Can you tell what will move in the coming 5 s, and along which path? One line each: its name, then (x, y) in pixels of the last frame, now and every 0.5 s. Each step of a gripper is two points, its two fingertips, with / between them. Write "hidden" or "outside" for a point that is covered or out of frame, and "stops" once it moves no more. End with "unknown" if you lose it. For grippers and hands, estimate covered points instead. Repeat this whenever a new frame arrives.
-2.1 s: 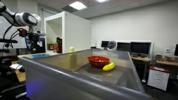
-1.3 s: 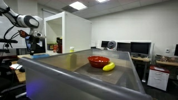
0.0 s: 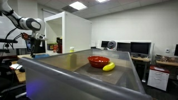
blue tray: (40, 56) (41, 56) (41, 56) (43, 53) (44, 51) (44, 51) (42, 50) (42, 50) (44, 50) (45, 50) (47, 50)
gripper: (33, 58)/(32, 56) (33, 58)/(32, 57) (34, 58)/(32, 57) (37, 55)/(35, 54) (39, 52)/(36, 52) (39, 52)/(36, 52) (37, 52)/(34, 51) (38, 51)/(35, 51) (39, 50)/(37, 51) (40, 50)/(38, 50) (43, 51)/(41, 51)

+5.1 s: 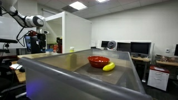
blue tray: (47, 50) (48, 50) (49, 50) (49, 50) (50, 49) stops
gripper: (44, 51)/(42, 51) (45, 51)/(43, 51) (46, 51)/(44, 50) (48, 50)/(46, 50) (49, 49)/(47, 49) (51, 50)/(48, 50) (52, 51)/(49, 50) (52, 49)/(49, 49) (48, 44)/(46, 44) (47, 43)/(46, 43) (49, 46)/(48, 45)

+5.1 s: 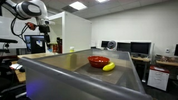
gripper: (49, 47)/(48, 46) (50, 51)/(50, 50) (50, 51)/(50, 51) (51, 50)/(51, 50) (52, 50)/(52, 50) (51, 51)/(51, 51) (48, 51)/(48, 51) (47, 51)/(47, 51) (49, 52)/(49, 52) (49, 52)/(49, 52) (48, 51)/(48, 51)

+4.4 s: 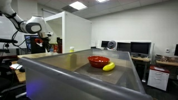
gripper: (49, 52)/(49, 52) (48, 51)/(48, 51) (48, 50)/(48, 50) (49, 50)/(49, 50) (50, 50)/(50, 50) (54, 49)/(54, 49) stops

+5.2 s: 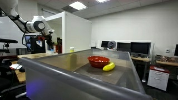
gripper: (53, 49)/(53, 49) (53, 49)/(52, 49) (51, 47)/(49, 47) (50, 46)/(46, 46) (50, 43)/(46, 44) (52, 41)/(47, 42) (54, 40)/(47, 41) stops

